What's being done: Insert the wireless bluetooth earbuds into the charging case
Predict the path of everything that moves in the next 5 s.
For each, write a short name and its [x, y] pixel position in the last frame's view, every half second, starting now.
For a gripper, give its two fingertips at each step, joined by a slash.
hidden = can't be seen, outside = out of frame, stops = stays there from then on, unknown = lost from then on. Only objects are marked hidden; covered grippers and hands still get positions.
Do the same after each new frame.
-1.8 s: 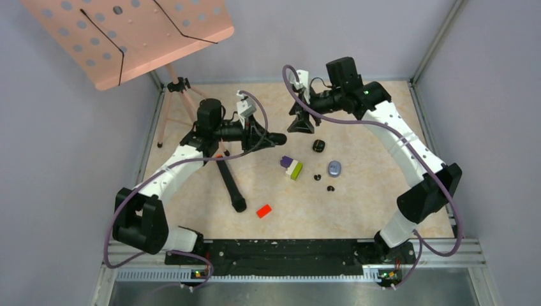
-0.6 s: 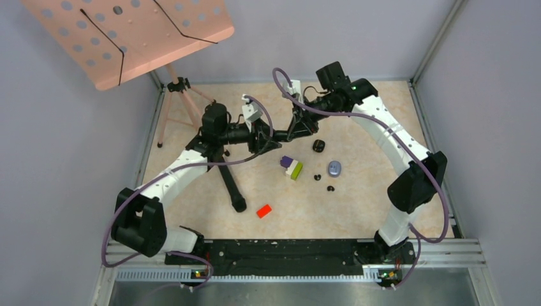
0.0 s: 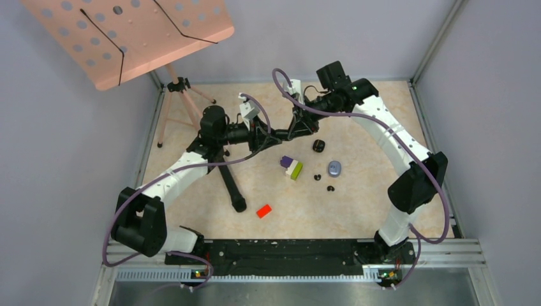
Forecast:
black oval charging case: [280, 134] [278, 134] [279, 134] [279, 134] [278, 133] [273, 133] [270, 133] [268, 133] [267, 134] [268, 135] [274, 136]
black earbud: [330, 188] [330, 188] [330, 188] [330, 188] [330, 188] [330, 188] [330, 188] [330, 189] [330, 190] [327, 176] [303, 141]
robot's left gripper: [280, 135]/[282, 140] [280, 134]/[282, 140] [280, 135]/[282, 141] [280, 137]/[281, 142] [272, 135]/[275, 139] [269, 137]/[272, 141] [266, 137]/[268, 140] [265, 136]/[268, 140] [264, 138]/[267, 142] [264, 138]/[267, 142] [272, 142]/[273, 146]
robot's right gripper: [288, 136]/[288, 133] [286, 135]/[287, 128] [288, 128]/[289, 122] [294, 122]/[296, 116] [326, 174]/[327, 171] [331, 184]/[331, 181] [330, 185]/[331, 182] [330, 188]/[331, 184] [329, 189]/[330, 187] [330, 183]/[330, 182] [307, 132]/[307, 131]

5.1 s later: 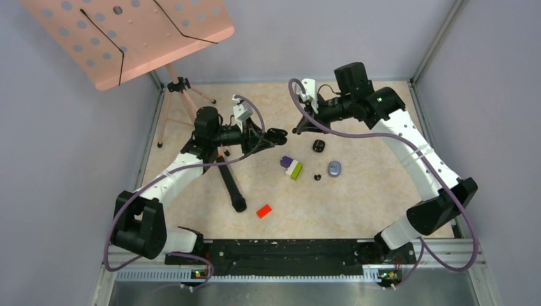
black oval charging case: [276, 136] [277, 136] [278, 135] [278, 135] [278, 134] [279, 134] [278, 133] [277, 134] [267, 135] [262, 134] [261, 134]
black earbud: [295, 131] [287, 134] [285, 134] [285, 134] [285, 134] [285, 134] [282, 135] [281, 137] [270, 138] [265, 136] [265, 136]
robot's left gripper: [273, 139]/[274, 144] [274, 139]/[275, 144] [275, 137]/[276, 142] [275, 137]/[276, 142] [275, 137]/[276, 142] [275, 136]/[276, 142] [276, 135]/[277, 140] [275, 136]/[276, 141] [264, 138]/[266, 142] [258, 137]/[261, 141] [258, 137]/[261, 141]
robot's right gripper: [298, 129]/[298, 128] [286, 132]/[286, 132] [283, 133]/[283, 133] [283, 134]/[283, 133] [285, 134]/[285, 133] [284, 135]/[284, 134] [284, 136]/[285, 132] [307, 139]/[307, 134] [323, 186]/[323, 184] [321, 183]/[321, 180] [321, 186]/[320, 177]

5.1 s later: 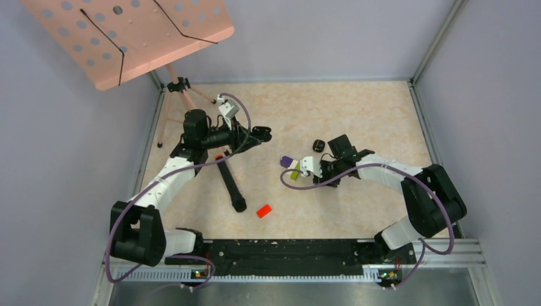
black oval charging case: [261, 134] [261, 134] [261, 134] [260, 134] [260, 134] [258, 136] [257, 137] [258, 138] [263, 140] [270, 141] [274, 143]
black earbud: [265, 136] [265, 136] [265, 136] [264, 136] [263, 137] [261, 139] [261, 139] [262, 140] [267, 142] [273, 144] [277, 145]
black earbud: hidden hidden [319, 175] [319, 175] [318, 176] [317, 176] [316, 175] [318, 165] [303, 153] [283, 145] [273, 141]
robot's left gripper: [258, 137]/[261, 141] [258, 137]/[260, 141] [258, 137]/[260, 141] [257, 137]/[259, 141] [256, 138]/[259, 141] [254, 139]/[257, 143] [254, 140]/[257, 143] [255, 141]/[258, 144] [265, 147]/[267, 152] [269, 141]/[270, 147] [270, 144]/[271, 150]
robot's right gripper: [320, 184]/[319, 176] [318, 178]/[317, 170] [310, 169]/[313, 163] [317, 172]/[321, 170] [320, 174]/[324, 173] [318, 174]/[321, 174] [318, 173]/[319, 173] [319, 163]/[319, 163] [298, 129]/[298, 128] [275, 135]/[275, 134] [274, 136]/[274, 135]

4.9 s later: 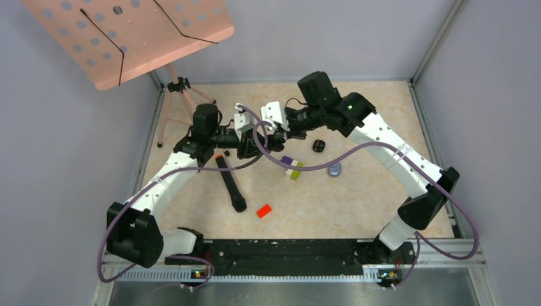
robot's right gripper: [274, 136]/[274, 135] [273, 137]/[273, 136] [271, 137]/[271, 136] [270, 135]/[270, 134] [270, 136]/[270, 133] [279, 140]/[278, 122] [286, 133]/[288, 116] [279, 135]/[281, 119] [274, 137]/[276, 120] [273, 137]/[276, 121] [276, 140]/[277, 127]

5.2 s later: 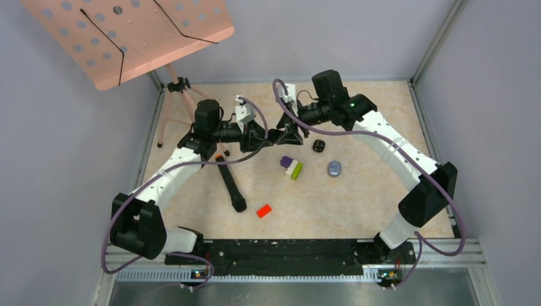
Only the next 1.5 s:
black oval charging case: [276, 135] [275, 134] [268, 161] [265, 168]
robot's left gripper: [272, 137]/[273, 143] [271, 134]/[273, 138] [264, 169]/[267, 170] [248, 162]/[263, 168]
robot's right gripper: [277, 142]/[277, 128] [289, 139]/[292, 123] [316, 151]/[332, 133] [328, 137]/[352, 126]

